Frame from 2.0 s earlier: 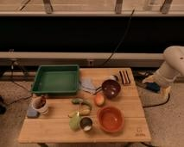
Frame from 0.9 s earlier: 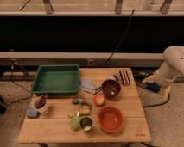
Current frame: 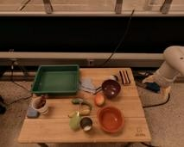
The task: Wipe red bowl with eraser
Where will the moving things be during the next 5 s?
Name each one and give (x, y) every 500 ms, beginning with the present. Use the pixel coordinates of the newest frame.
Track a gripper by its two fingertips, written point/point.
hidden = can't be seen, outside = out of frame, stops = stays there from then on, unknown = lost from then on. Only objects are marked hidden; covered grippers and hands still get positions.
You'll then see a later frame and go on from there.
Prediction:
robot's right gripper: (161, 101)/(142, 86) (156, 99)/(138, 85) (143, 90)/(128, 78) (139, 85)/(124, 74) (134, 84)/(120, 75) (131, 82)/(116, 75) (129, 81)/(114, 75) (134, 80)/(119, 74) (135, 81)/(120, 74) (134, 83)/(119, 76) (131, 85)/(116, 79)

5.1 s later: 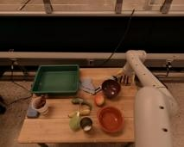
striped black eraser: (126, 78) (126, 78) (126, 78) (126, 78) (126, 84) (126, 93) (126, 101) (124, 109) (124, 110) (122, 115) (119, 125)
robot's right gripper: (130, 85)/(117, 79) (125, 83)/(121, 81) (124, 81)/(123, 81) (124, 82)/(123, 81) (124, 88)/(123, 88) (124, 96)/(123, 96) (125, 105)/(123, 105) (123, 113)/(121, 113) (122, 114)/(121, 114) (120, 118)/(118, 118) (119, 130)/(117, 129)

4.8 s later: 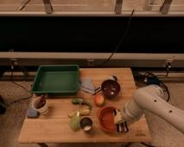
striped black eraser: (121, 122) (118, 131) (111, 125) (104, 119) (111, 114) (122, 113) (126, 121) (122, 125) (113, 120) (110, 115) (117, 113)
red bowl: (111, 119) (114, 119) (114, 119) (115, 118) (115, 117) (111, 115) (111, 115) (111, 115) (111, 115) (111, 115) (112, 112)
robot's right gripper: (119, 126)/(118, 126) (117, 135)/(116, 135) (108, 133)/(107, 133) (103, 124)/(102, 124) (110, 118)/(109, 118) (120, 117)/(119, 117) (125, 125)/(123, 125) (121, 131)/(120, 131) (109, 126)/(108, 126) (108, 117)/(106, 117) (116, 116)/(115, 116)

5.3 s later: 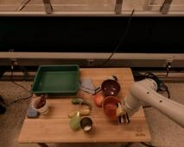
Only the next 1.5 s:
striped black eraser: (123, 114) (119, 111) (116, 109) (112, 107)
robot's right gripper: (121, 118)/(120, 118) (120, 123)/(119, 123) (113, 119)/(112, 119) (115, 111)/(106, 111)

